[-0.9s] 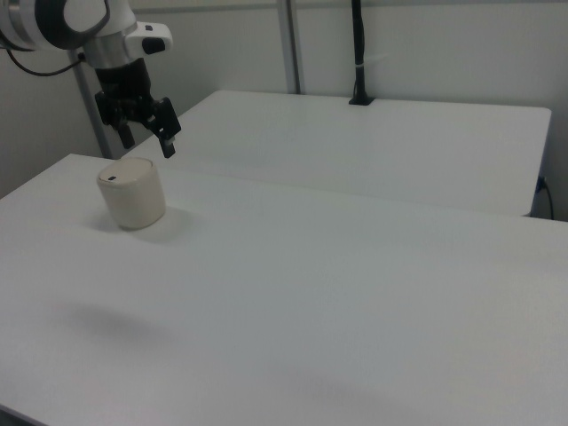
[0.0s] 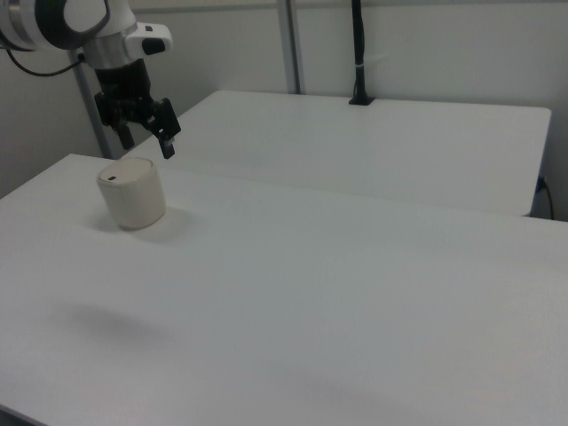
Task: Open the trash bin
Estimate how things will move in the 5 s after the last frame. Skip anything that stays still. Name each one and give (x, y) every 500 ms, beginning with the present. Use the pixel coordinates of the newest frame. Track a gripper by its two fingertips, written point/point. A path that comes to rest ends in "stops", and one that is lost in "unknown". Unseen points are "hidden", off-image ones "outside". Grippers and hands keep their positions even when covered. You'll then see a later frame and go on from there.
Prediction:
gripper: (169, 156)/(132, 148) (172, 157)/(130, 152) (157, 168)/(129, 166) (139, 149)/(139, 149) (126, 155)/(126, 155) (122, 159)/(121, 159) (112, 169)/(111, 169) (112, 175)/(111, 175) (113, 153)/(113, 153) (117, 134)/(108, 124) (113, 149)/(92, 135)

